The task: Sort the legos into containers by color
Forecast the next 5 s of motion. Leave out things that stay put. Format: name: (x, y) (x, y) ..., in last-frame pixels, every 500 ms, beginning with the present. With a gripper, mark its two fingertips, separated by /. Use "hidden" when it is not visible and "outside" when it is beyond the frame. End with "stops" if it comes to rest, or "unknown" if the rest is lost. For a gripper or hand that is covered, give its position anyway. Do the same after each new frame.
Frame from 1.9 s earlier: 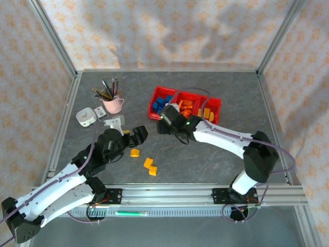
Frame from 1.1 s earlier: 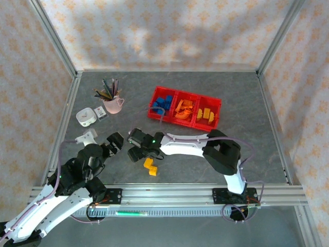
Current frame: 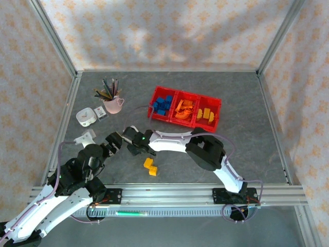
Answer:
robot's left gripper: (104, 144)/(118, 134) (104, 144)/(118, 134) (119, 137)/(134, 130) (143, 128)/(159, 126) (149, 126)/(164, 124) (146, 123)/(162, 122) (132, 129)/(147, 126) (115, 139)/(130, 132) (111, 141)/(126, 134) stops
robot's right gripper: (134, 149)/(141, 143) (137, 147)/(141, 144) (166, 126)/(171, 126) (203, 110)/(208, 111) (205, 105)/(212, 108) (194, 104)/(204, 106) (164, 126)/(178, 124) (144, 154)/(157, 146) (143, 164)/(155, 154) (145, 161)/(154, 154) (147, 160)/(155, 154)

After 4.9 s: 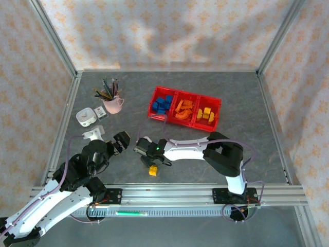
robot's left gripper: (111, 141)/(126, 134) (112, 141)/(127, 134) (126, 136)/(142, 131) (143, 127)/(159, 124) (145, 124)/(161, 122) (135, 126)/(151, 123) (119, 138)/(134, 132) (113, 143)/(128, 136) (114, 144)/(129, 138) (115, 144)/(130, 138) (122, 141)/(138, 136)
robot's right gripper: (147, 160)/(155, 154) (150, 156)/(156, 152) (174, 125)/(181, 124) (206, 106)/(213, 109) (200, 103)/(212, 106) (176, 116)/(191, 117) (150, 151)/(167, 149) (147, 167)/(163, 166) (154, 171)/(164, 170) (157, 169)/(163, 169) (165, 145)/(171, 146)

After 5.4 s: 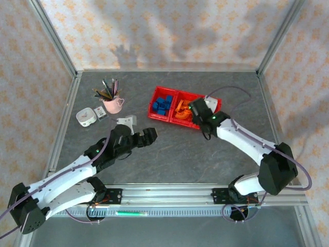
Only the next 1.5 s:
robot's left gripper: (140, 133)/(155, 131) (154, 125)/(168, 124) (149, 122)/(165, 121) (91, 111)/(109, 102)
robot's right gripper: (198, 116)/(204, 118) (205, 109)/(213, 112) (204, 99)/(222, 105) (239, 116)/(255, 127)

